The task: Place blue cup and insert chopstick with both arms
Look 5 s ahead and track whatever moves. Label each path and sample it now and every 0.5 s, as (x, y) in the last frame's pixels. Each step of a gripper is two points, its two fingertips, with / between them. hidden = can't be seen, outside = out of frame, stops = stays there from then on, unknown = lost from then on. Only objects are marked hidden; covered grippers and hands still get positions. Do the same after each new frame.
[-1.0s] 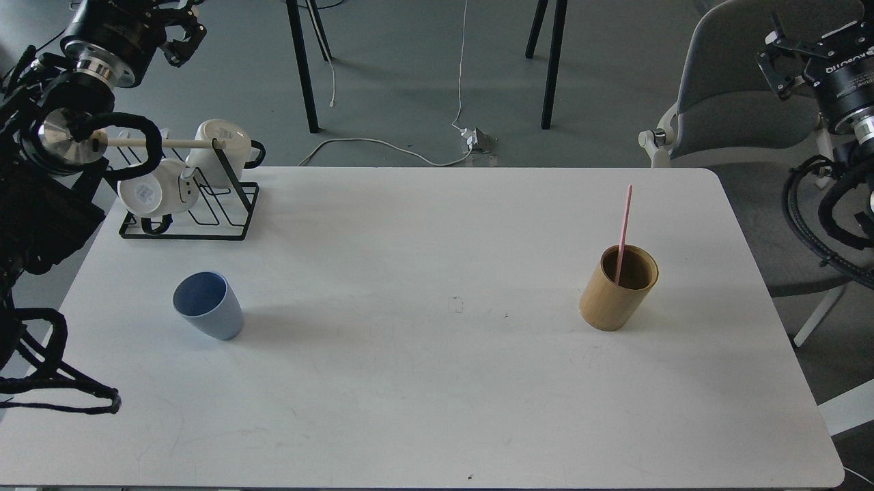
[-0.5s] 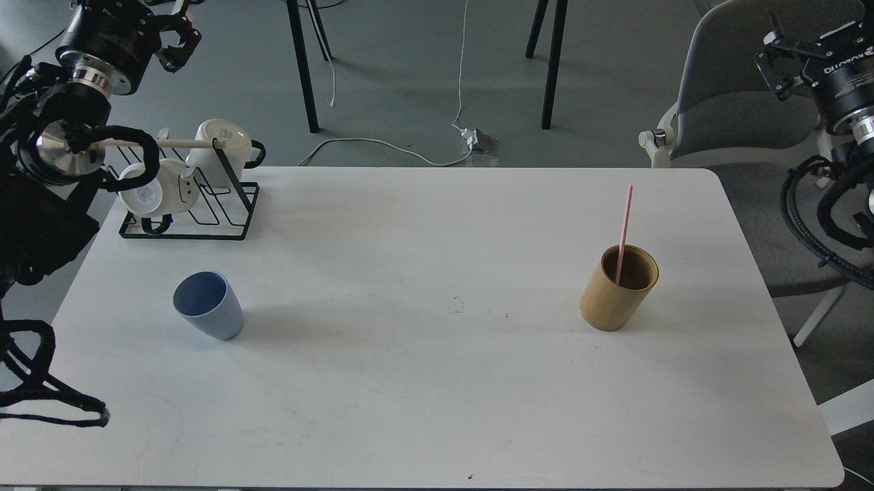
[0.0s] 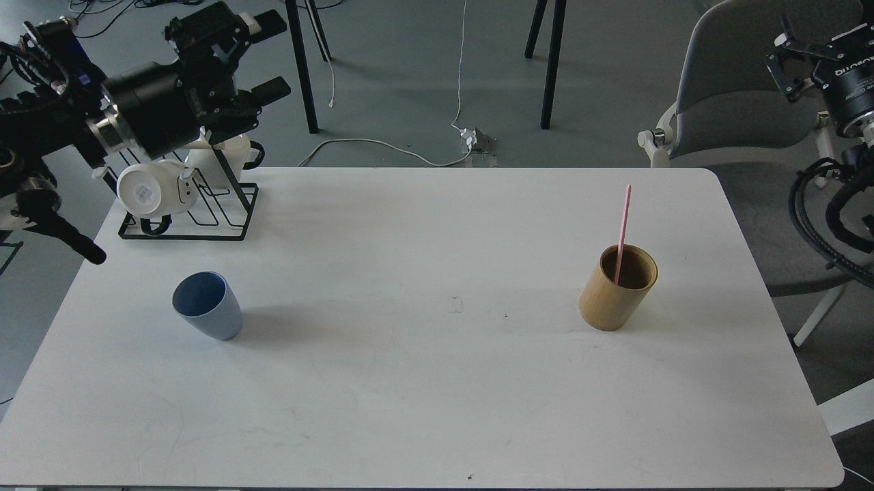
blue cup: (208, 306) (208, 306) (208, 306) (220, 308) (287, 237) (459, 239) (469, 290) (470, 316) stops
robot's left gripper: (287, 65)/(280, 112) (234, 228)/(198, 221) (185, 293)/(154, 285) (193, 293)/(193, 293) (261, 216)/(261, 216) (455, 218)/(455, 218) (468, 291)/(467, 289) (461, 296)/(459, 292) (470, 307)/(449, 274) (488, 79)/(452, 106) outside
robot's right gripper: outside/(787, 14) outside/(789, 19) outside/(785, 17) outside/(787, 17) outside outside outside/(798, 16) outside/(790, 19) outside/(786, 17) outside/(779, 11) (740, 45)/(745, 93)

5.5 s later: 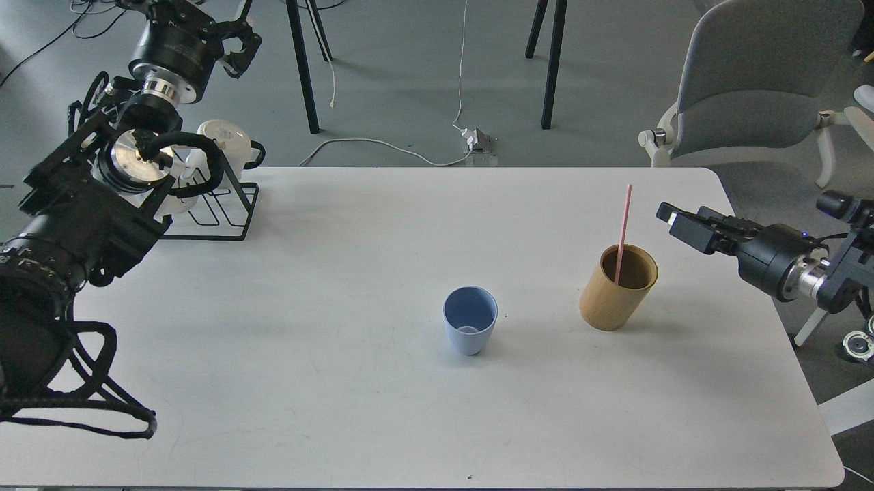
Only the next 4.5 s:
pink chopstick: (621, 251) (621, 251) (616, 252) (592, 217) (560, 170) (498, 212) (479, 254) (478, 277) stops
robot's left gripper: outside/(256, 16) outside/(256, 24) outside/(246, 21) outside/(236, 18) outside/(234, 17) outside/(230, 12) outside/(230, 9) outside/(228, 9) outside/(223, 9) outside/(232, 15)
robot's right gripper: (661, 208)/(690, 211) (611, 224)/(634, 222) (607, 225)/(608, 225) (639, 192)/(640, 191) (579, 101)/(579, 100) (463, 180)/(463, 180) (465, 230)/(467, 230) (456, 238)/(475, 235) (516, 61)/(551, 84) outside/(696, 19)

